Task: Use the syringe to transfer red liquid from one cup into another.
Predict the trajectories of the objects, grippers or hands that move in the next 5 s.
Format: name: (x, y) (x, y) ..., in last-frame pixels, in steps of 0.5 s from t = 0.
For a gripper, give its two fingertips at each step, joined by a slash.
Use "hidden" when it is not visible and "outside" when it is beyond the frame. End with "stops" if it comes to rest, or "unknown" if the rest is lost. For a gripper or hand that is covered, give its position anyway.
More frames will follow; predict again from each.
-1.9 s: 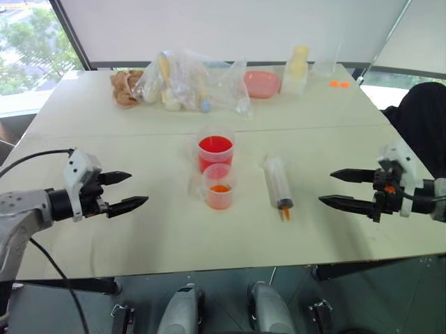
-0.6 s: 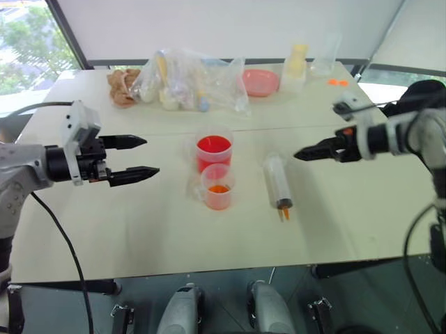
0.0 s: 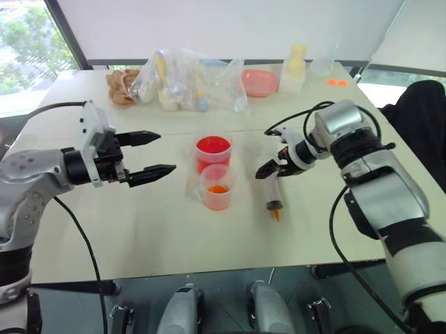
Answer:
clear syringe with orange tip: (270, 184) (268, 157) (235, 63) (209, 94) (208, 101) (207, 108) (209, 109) (213, 108) (215, 105) (206, 108) (208, 101)
left gripper: (161, 136)/(176, 166) (153, 124)/(172, 153) (137, 78)/(160, 103) (147, 50)/(170, 79) (164, 45)/(186, 76) (181, 40)/(202, 72) (200, 49)/(212, 70) (214, 58)/(215, 66) (213, 48)/(213, 56) (196, 28)/(209, 57) (171, 65)/(185, 95)
right gripper: (273, 175)/(256, 177) (265, 145)/(253, 149) (240, 42)/(222, 51) (216, 78)/(196, 85) (215, 87)/(195, 94) (213, 95)/(195, 103) (216, 96)/(198, 104) (220, 95)/(201, 102) (222, 94)/(203, 100) (213, 100)/(194, 106) (216, 94)/(197, 100)

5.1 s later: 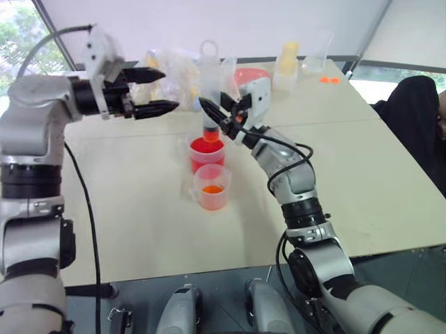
clear syringe with orange tip: (210, 99) (224, 47) (221, 106) (219, 117) (219, 120) (216, 121) (213, 122) (213, 128) (218, 134) (248, 147) (277, 160)
left gripper: (166, 75)/(179, 104) (147, 78)/(164, 99) (164, 70)/(180, 90) (203, 22)/(217, 52) (207, 38)/(221, 70) (212, 46)/(220, 68) (213, 59)/(214, 67) (212, 74)/(214, 82) (209, 89)/(210, 97) (195, 112)/(199, 127) (182, 135)/(188, 157)
right gripper: (218, 92)/(199, 98) (234, 45)/(208, 49) (229, 106)/(206, 112) (227, 111)/(206, 118) (226, 115)/(206, 123) (224, 116)/(203, 124) (221, 117)/(200, 125) (220, 119)/(199, 127) (225, 122)/(205, 131) (251, 133)/(235, 140) (277, 143)/(264, 149)

